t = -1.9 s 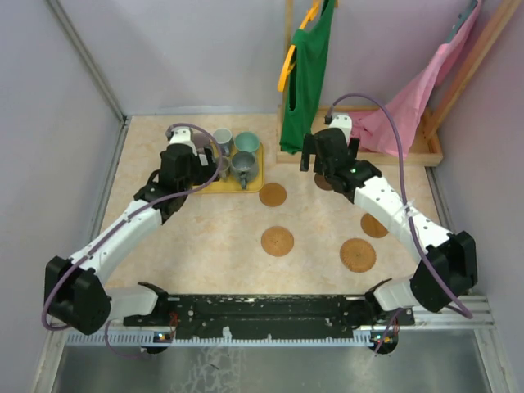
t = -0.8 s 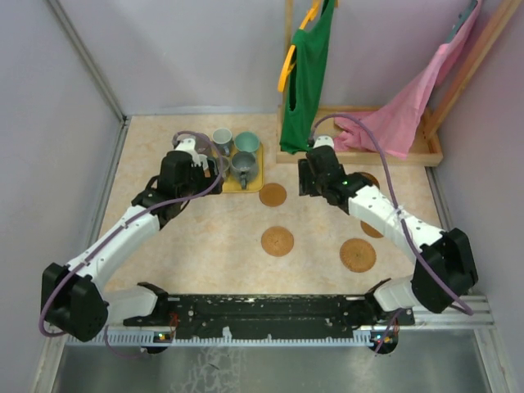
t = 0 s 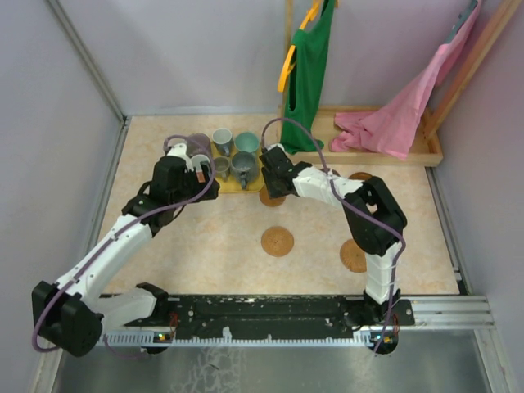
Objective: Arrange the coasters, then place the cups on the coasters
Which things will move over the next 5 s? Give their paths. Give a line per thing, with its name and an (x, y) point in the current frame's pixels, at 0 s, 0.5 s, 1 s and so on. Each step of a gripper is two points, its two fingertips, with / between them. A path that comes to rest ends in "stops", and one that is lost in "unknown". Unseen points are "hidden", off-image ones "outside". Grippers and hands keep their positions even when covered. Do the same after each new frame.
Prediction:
small smooth tan coaster: (273, 195) (273, 195) (257, 208) (245, 209) (240, 210) stops
woven tan coaster: (278, 241) (278, 241) (278, 241) (278, 241) (278, 241) (278, 241) (278, 241) (278, 241) (278, 227) (286, 213) (289, 209)
robot's left gripper: (193, 188)/(218, 185) (186, 192)/(212, 188) (176, 190)/(202, 184) (170, 192)/(197, 185) (169, 192)/(195, 185) (171, 187)/(197, 181) (177, 189)/(203, 184) stops
robot's right gripper: (273, 194)/(280, 192) (267, 198)/(274, 195) (249, 211)/(255, 208) (223, 214)/(229, 210) (224, 213)/(230, 210) (247, 216)/(254, 212) (271, 239)/(277, 237) (274, 243)/(280, 241) (277, 228)/(283, 227) (286, 210)/(292, 210) (294, 209)/(300, 208)

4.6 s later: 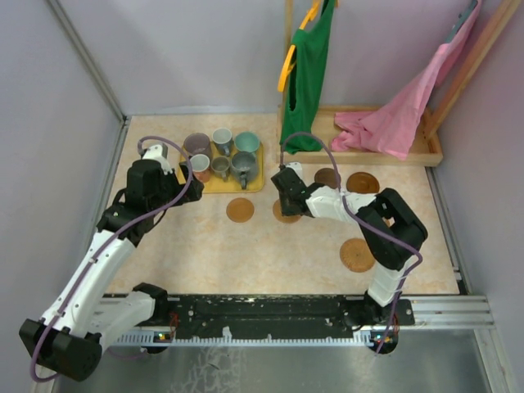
small dark brown coaster: (327, 179) (327, 179) (327, 179) (328, 179) (331, 183) (333, 186) (336, 194) (330, 207) (331, 212) stops
robot's right gripper: (288, 209)/(293, 209) (298, 201)/(305, 201) (325, 207)/(333, 207) (341, 200)/(347, 201) (331, 178)/(336, 179) (328, 180)/(334, 181) (333, 198)/(339, 199) (327, 211)/(333, 213) (330, 216)/(336, 218) (335, 218)/(342, 220) (332, 214)/(340, 216)

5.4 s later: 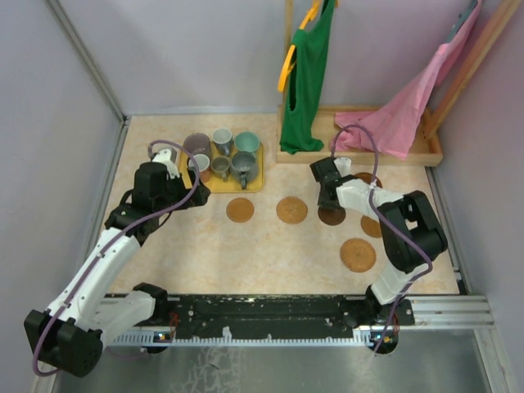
robot's right gripper: (328, 203)/(336, 205) (331, 199)/(338, 201) (334, 193)/(341, 194) (311, 206)/(318, 206) (291, 208)/(298, 208) (286, 210)/(293, 209) (285, 211)/(291, 210) (305, 195)/(313, 195) (336, 232)/(344, 233) (345, 249)/(352, 251) (350, 255)/(357, 258)

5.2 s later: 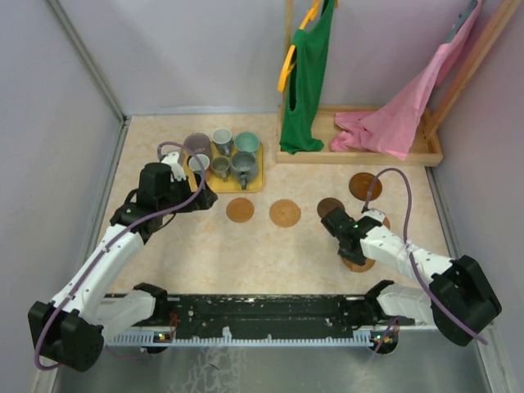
large woven tan coaster: (358, 255) (353, 255) (323, 255) (286, 250) (261, 247) (250, 249) (245, 251) stops
robot's left gripper: (192, 199)/(216, 196) (192, 199)/(216, 196) (192, 199)/(216, 196) (185, 198)/(210, 195) (173, 200)/(199, 193) (167, 203)/(193, 194) stops
robot's right gripper: (352, 255)/(359, 258) (345, 254)/(350, 257) (315, 257)/(321, 258) (274, 254)/(281, 254) (250, 252)/(256, 251) (239, 255)/(245, 253) (234, 258)/(240, 257) (233, 259)/(239, 256) (251, 230)/(258, 229) (275, 205)/(282, 205) (280, 211)/(287, 211)

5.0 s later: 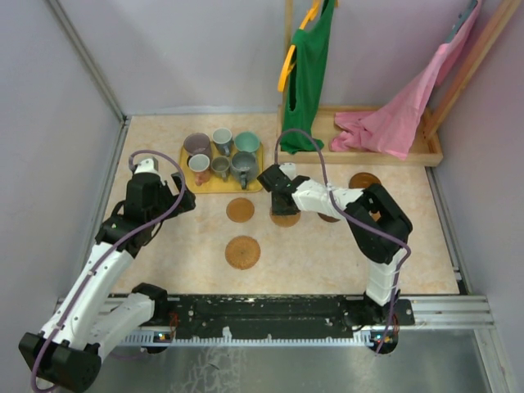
small smooth tan coaster: (375, 224) (375, 224) (375, 224) (375, 224) (375, 224) (375, 224) (375, 224) (373, 227) (364, 236) (360, 241) (360, 241)
robot's right gripper: (280, 211)/(287, 211) (281, 208)/(288, 208) (283, 205)/(289, 205) (305, 189)/(312, 190) (353, 211)/(359, 214) (369, 221)/(374, 224) (366, 222)/(371, 225) (363, 222)/(368, 226) (350, 235)/(356, 238) (332, 249)/(338, 252) (350, 235)/(357, 238)

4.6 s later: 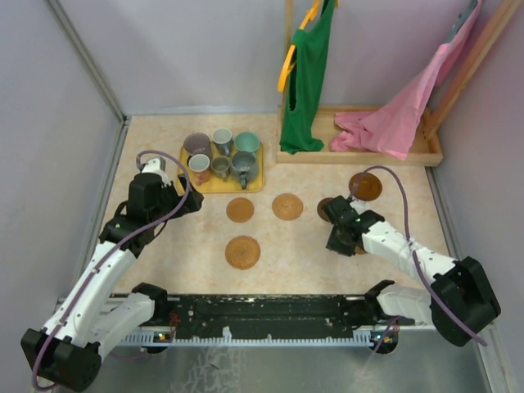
small smooth tan coaster: (360, 241) (360, 241) (360, 241) (359, 240) (346, 238) (322, 244) (311, 247) (309, 248) (305, 248) (299, 249) (295, 251)
robot's right gripper: (333, 248)/(339, 250) (353, 235)/(359, 239) (352, 237)/(358, 240) (354, 236)/(360, 239) (339, 239)/(345, 241) (310, 247)/(316, 248) (295, 251)/(302, 251) (304, 245)/(311, 245) (303, 248)/(310, 248) (288, 249)/(295, 249) (280, 254)/(287, 254)

